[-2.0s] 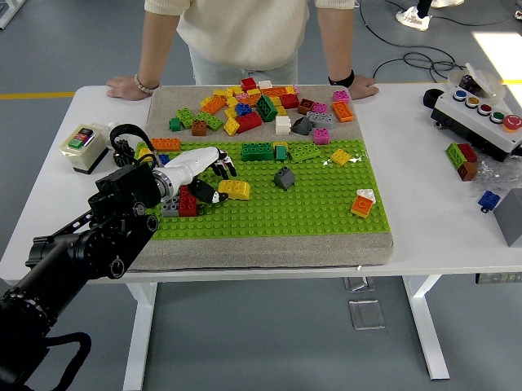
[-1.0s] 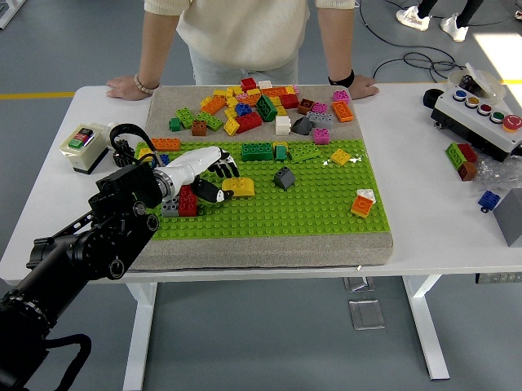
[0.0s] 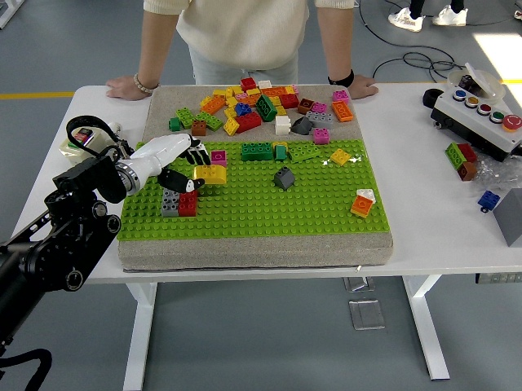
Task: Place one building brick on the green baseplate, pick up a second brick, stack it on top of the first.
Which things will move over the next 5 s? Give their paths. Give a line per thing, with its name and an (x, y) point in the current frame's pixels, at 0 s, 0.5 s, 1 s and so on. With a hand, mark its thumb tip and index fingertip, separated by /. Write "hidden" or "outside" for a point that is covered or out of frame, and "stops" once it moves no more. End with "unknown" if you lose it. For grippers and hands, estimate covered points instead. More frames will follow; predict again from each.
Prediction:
yellow curved building brick: (210, 174) (192, 175) (184, 182) (178, 188) (176, 191) stops
white and black robot hand: (204, 181)/(208, 164) (186, 182)/(191, 165) (178, 189)/(183, 171) (173, 195)/(178, 177) (171, 198)/(176, 181) (170, 199)/(175, 182) (171, 199)/(176, 182) (171, 200)/(176, 183) (171, 201)/(177, 183) stops

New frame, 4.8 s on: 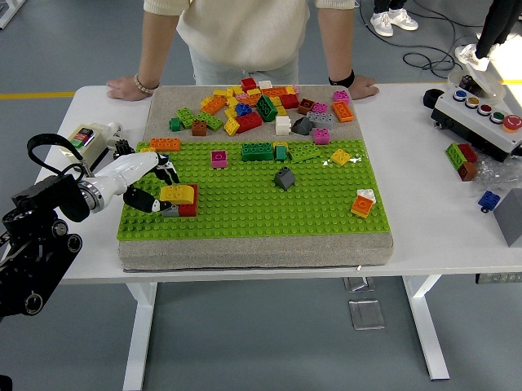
white and black robot hand: (171, 204)/(178, 182) (174, 206)/(180, 178) (179, 204)/(184, 175) (181, 203)/(185, 174) (182, 202)/(185, 172) (182, 202)/(185, 171) (182, 199)/(186, 169) (186, 200)/(183, 172) (191, 204)/(179, 180) (189, 210)/(176, 187) (189, 213)/(177, 191)

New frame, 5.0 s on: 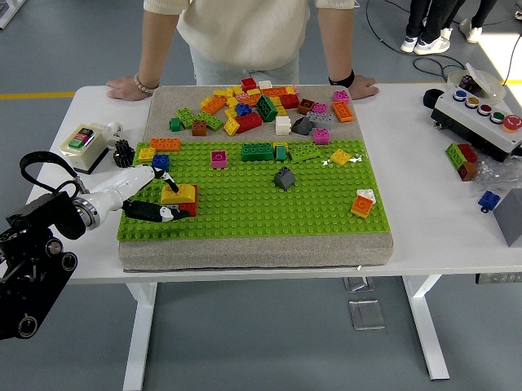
white and black robot hand: (189, 213)/(177, 191) (190, 214)/(178, 192) (191, 216)/(179, 192) (193, 188)/(179, 161) (191, 171)/(178, 134) (184, 158)/(170, 113) (169, 130)/(152, 82) (145, 81)/(137, 53) (117, 58)/(123, 39) (107, 62)/(117, 46) (102, 66)/(106, 47)
human hand on the left: (109, 83)/(108, 94) (109, 83)/(108, 94) (109, 83)/(108, 94) (109, 83)/(108, 94) (109, 83)/(108, 94) (128, 38)/(132, 40) outside outside outside outside outside
human hand on the right: (374, 81)/(378, 90) (374, 81)/(378, 90) (374, 81)/(378, 90) (374, 81)/(378, 90) (374, 81)/(378, 90) (344, 59)/(383, 45) outside outside outside outside outside

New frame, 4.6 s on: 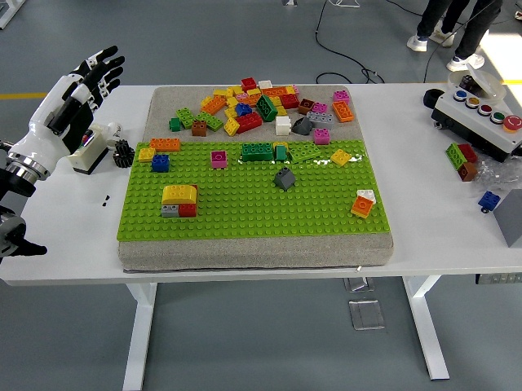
white and black robot hand: (106, 64)/(117, 48) (101, 66)/(103, 47) (101, 69)/(94, 45) (119, 79)/(101, 38) (131, 88)/(105, 33) (124, 82)/(101, 32) (110, 69)/(103, 41) (105, 61)/(105, 44) (104, 59)/(105, 44) (125, 77)/(123, 47) (135, 84)/(121, 33)

